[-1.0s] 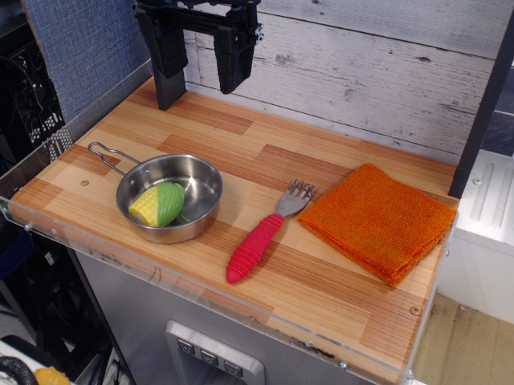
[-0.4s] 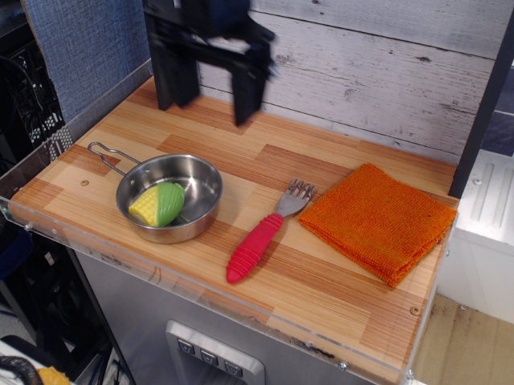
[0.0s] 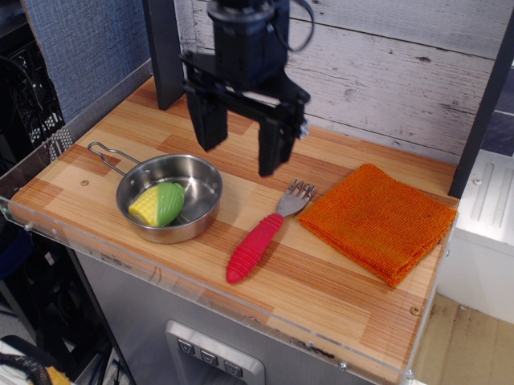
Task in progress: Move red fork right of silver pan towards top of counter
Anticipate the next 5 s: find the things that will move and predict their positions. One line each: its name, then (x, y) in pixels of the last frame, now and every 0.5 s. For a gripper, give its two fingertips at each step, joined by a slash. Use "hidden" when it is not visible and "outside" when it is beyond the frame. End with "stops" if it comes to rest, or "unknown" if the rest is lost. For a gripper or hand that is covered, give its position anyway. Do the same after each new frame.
red-handled fork: (267, 230) (267, 230) (267, 230) (269, 226) (279, 204) (236, 92) (180, 100) (149, 99) (137, 103) (143, 127) (147, 132)
yellow and green toy corn: (158, 205) (158, 205) (158, 205) (158, 205) (158, 205) (158, 205) (158, 205) (158, 205) (158, 205) (152, 193) (169, 204)
black robot gripper: (210, 148)/(267, 173) (221, 194)/(273, 222) (232, 234)/(278, 265) (241, 237)/(271, 261) (251, 209)/(278, 229) (208, 102)/(235, 116) (153, 105)/(178, 120) (123, 104)/(145, 118) (112, 107)/(131, 120) (118, 132)/(138, 144) (120, 136)/(158, 159)

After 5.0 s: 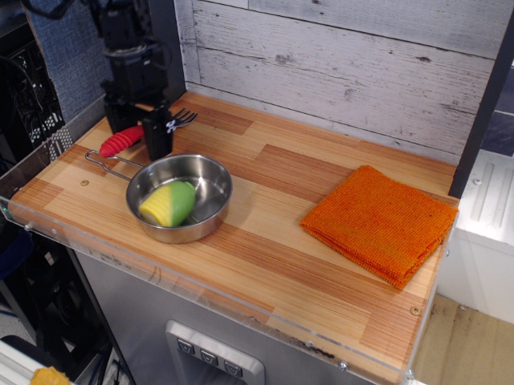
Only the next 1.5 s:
black robot gripper: (120, 136)/(158, 159) (122, 102)/(159, 121) (120, 73)/(161, 90) (103, 45)/(150, 61)

